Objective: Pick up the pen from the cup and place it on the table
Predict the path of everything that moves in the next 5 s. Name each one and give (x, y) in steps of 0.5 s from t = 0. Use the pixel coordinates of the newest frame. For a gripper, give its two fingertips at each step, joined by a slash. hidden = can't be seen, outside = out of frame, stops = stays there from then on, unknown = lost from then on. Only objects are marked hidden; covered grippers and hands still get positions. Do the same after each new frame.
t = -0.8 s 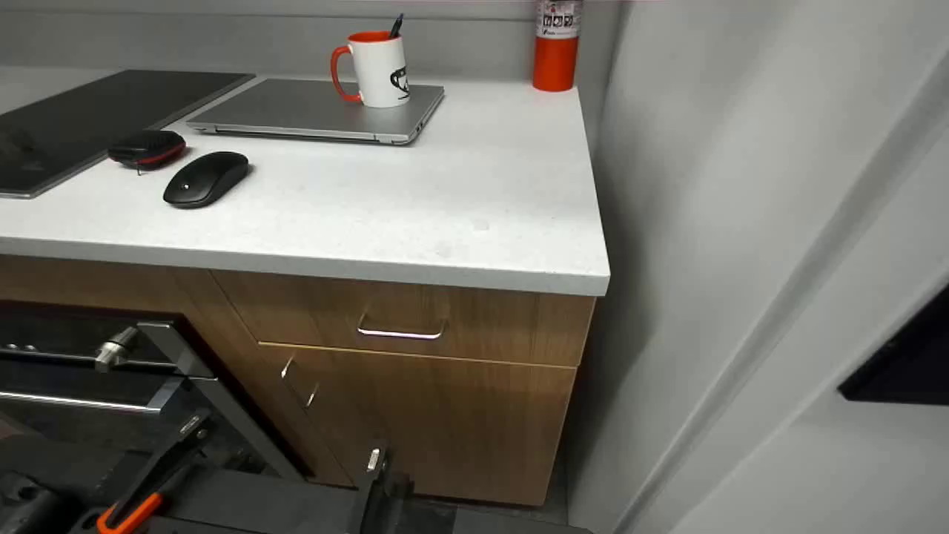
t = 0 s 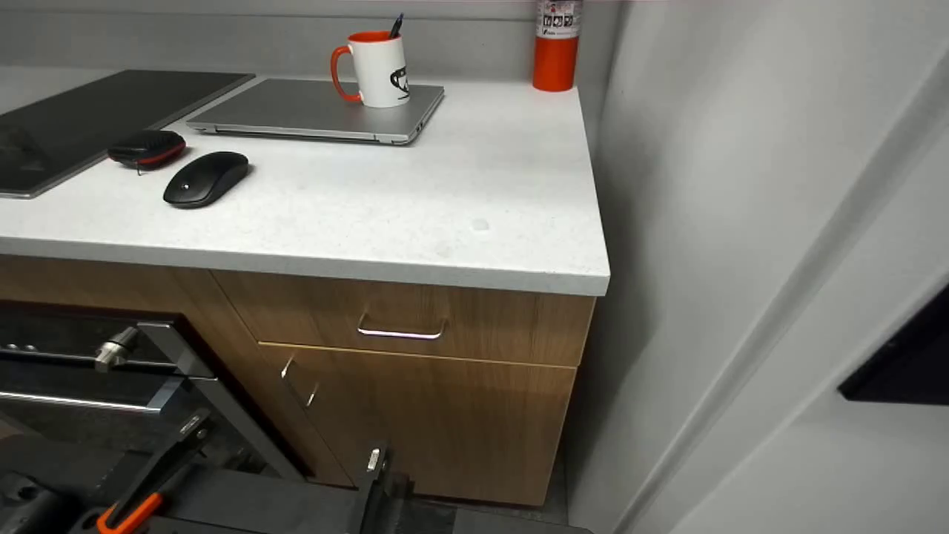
black pen: (385, 55) (385, 55) (385, 55) (385, 55) (385, 55) (385, 55) (385, 55) (385, 55) (385, 54) (384, 47) (397, 16)
black robot gripper: outside outside outside (362, 1)/(417, 16) (357, 4)/(412, 28) (355, 6)/(409, 36) (366, 5)/(412, 33) (376, 5)/(416, 30) (391, 13)/(409, 25) (398, 10)/(405, 16) outside

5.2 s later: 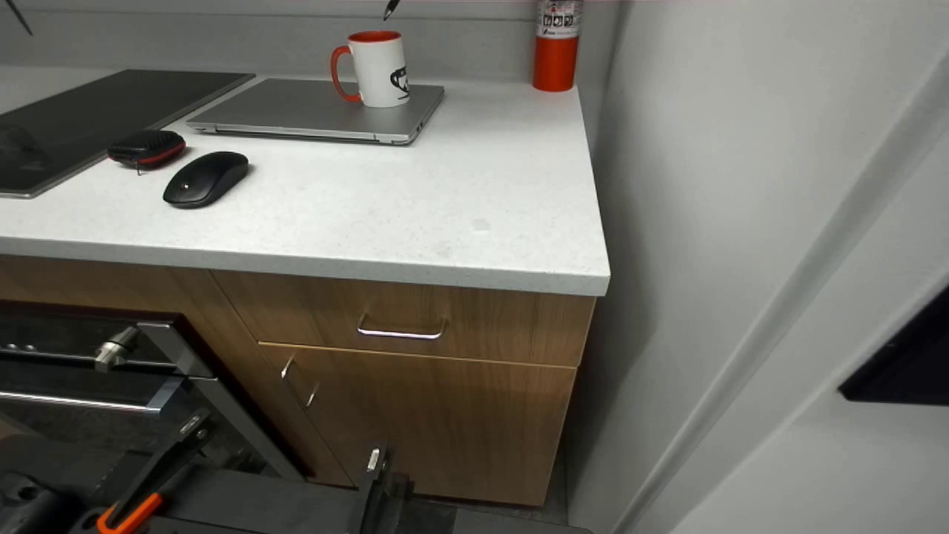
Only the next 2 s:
black pen: (405, 0) (473, 38) (463, 77) (448, 116) (433, 156)
black robot gripper: outside (500, 0)/(509, 1) (482, 24)/(503, 29) (464, 49)/(498, 58) (445, 74)/(492, 88)

